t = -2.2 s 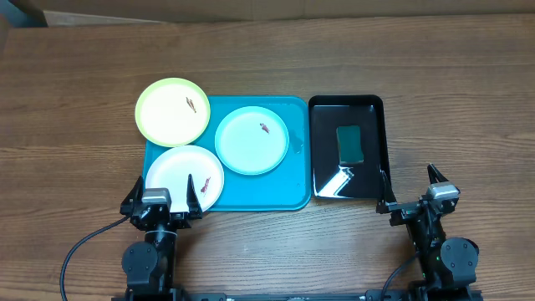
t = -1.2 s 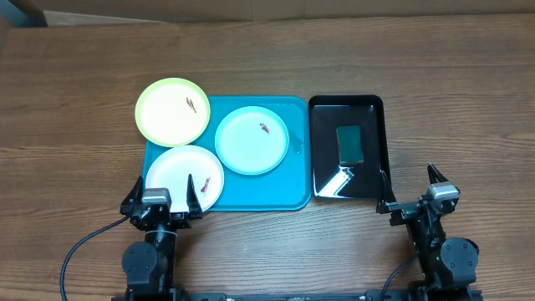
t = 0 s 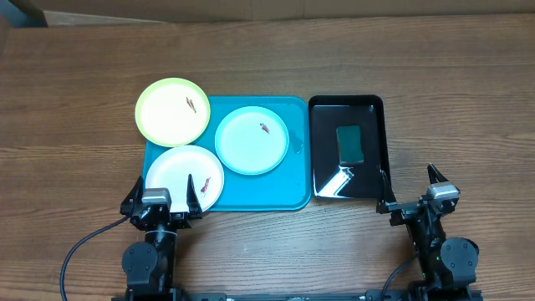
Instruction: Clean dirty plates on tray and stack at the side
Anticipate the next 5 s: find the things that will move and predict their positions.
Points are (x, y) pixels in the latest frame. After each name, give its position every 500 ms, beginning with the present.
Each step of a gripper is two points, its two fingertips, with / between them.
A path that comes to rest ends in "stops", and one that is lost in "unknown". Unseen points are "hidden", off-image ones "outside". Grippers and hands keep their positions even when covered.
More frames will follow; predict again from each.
robot's left gripper: (143, 178)/(188, 176) (143, 178)/(188, 176) (143, 178)/(188, 176) (143, 178)/(188, 175) (154, 175)/(199, 180) (152, 159)/(199, 159) (181, 150)/(215, 141) (205, 149)/(231, 141) (211, 150)/(229, 144) (212, 150)/(225, 146) (214, 146)/(223, 143)
robot's right gripper: (383, 173)/(428, 166) (383, 173)/(428, 166) (383, 173)/(428, 166) (372, 178)/(413, 166) (375, 178)/(413, 168) (381, 133)/(425, 134) (353, 120)/(382, 126) (336, 123)/(367, 124) stops

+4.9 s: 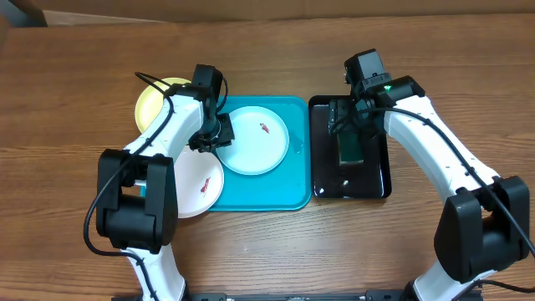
robot's left gripper: (213, 146)/(224, 143) (215, 146)/(221, 144) (215, 146)/(220, 145) (218, 148)/(218, 148) (218, 147)/(219, 147) (219, 147)/(219, 147) (219, 147)/(219, 147) (219, 147)/(220, 147) (219, 147)/(220, 147) (219, 147)/(220, 147) (224, 146)/(224, 146)
robot's right gripper: (334, 123)/(365, 123) (335, 125)/(366, 126) (335, 123)/(365, 123) (335, 123)/(365, 123) (338, 125)/(366, 125) (338, 139)/(367, 140) (337, 146)/(364, 147) (352, 149)/(353, 149) (354, 142)/(354, 142) (353, 136)/(354, 136) (348, 140)/(348, 140)

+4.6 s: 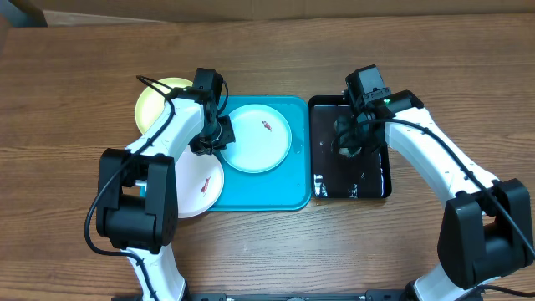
green sponge: (348, 136) (347, 135) (346, 133) (342, 126) (311, 119) (280, 123) (281, 129) (278, 136) (268, 143) (322, 109) (335, 125)
robot's right gripper: (350, 137)/(350, 137) (348, 140)/(348, 140) (349, 138)/(349, 138) (347, 136)/(347, 136) (311, 116)/(311, 116) (282, 123)/(282, 123) (286, 129)/(286, 129) (279, 133)/(279, 133) (259, 152)/(259, 152) (333, 111)/(333, 111) (354, 141)/(354, 141)

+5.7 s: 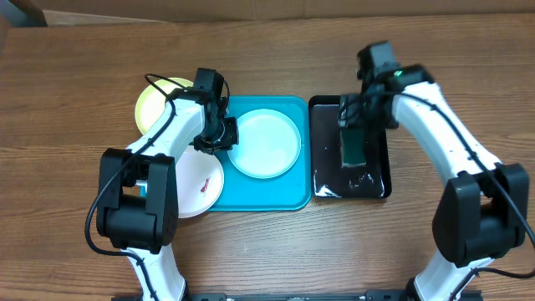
light blue plate: (264, 144) (264, 144) (263, 142) (262, 127) (263, 111) (297, 113) (320, 130) (337, 138) (349, 135) (364, 142) (352, 126)
robot's left gripper: (226, 147)/(231, 146) (227, 147)/(230, 147) (228, 147)/(228, 147) (227, 127)/(227, 127) (227, 112)/(228, 112) (262, 107)/(262, 107) (287, 115)/(287, 115) (305, 119)/(305, 119) (318, 121)/(318, 121) (345, 128)/(345, 128) (347, 128)/(348, 128)
robot's right gripper: (346, 114)/(378, 117) (396, 99)/(433, 114) (398, 99)/(435, 116) (398, 97)/(435, 114) (444, 82)/(478, 106) (491, 85)/(522, 115) stops

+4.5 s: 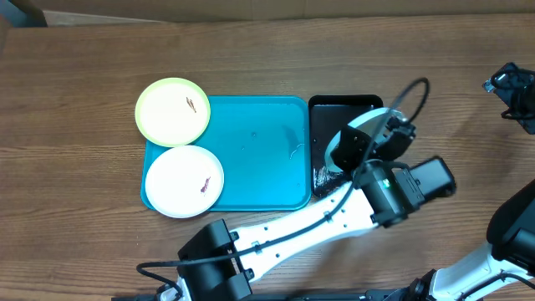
light blue plate: (364, 142) (352, 126) (340, 110) (292, 93) (100, 73) (70, 108) (75, 122) (86, 124) (97, 127) (104, 128) (104, 128)
robot's left gripper: (345, 128)/(345, 128) (347, 128)/(348, 128) (346, 138)/(347, 138) (249, 82)/(250, 82) (81, 112)/(81, 112) (39, 148)/(40, 148) (63, 156)/(63, 156) (73, 150)/(73, 150) (77, 155)/(86, 142) (130, 120)/(133, 117) (148, 154)/(157, 149)

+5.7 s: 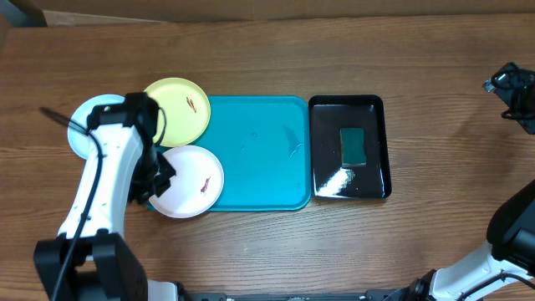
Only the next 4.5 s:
white plate: (185, 181) (185, 181) (185, 181) (189, 183) (200, 186) (222, 179) (250, 166) (257, 166) (265, 165) (269, 165)
yellow-green plate: (172, 112) (172, 112) (172, 112) (174, 113) (179, 116) (181, 117) stops
robot's left gripper: (147, 202)/(156, 197) (147, 216)/(152, 211) (150, 216)/(161, 206) (160, 218)/(163, 215) (169, 215)/(169, 215) (186, 204)/(186, 203) (219, 183)/(219, 183) (228, 183)/(239, 177) (224, 128)/(240, 127) (230, 142)/(243, 143)

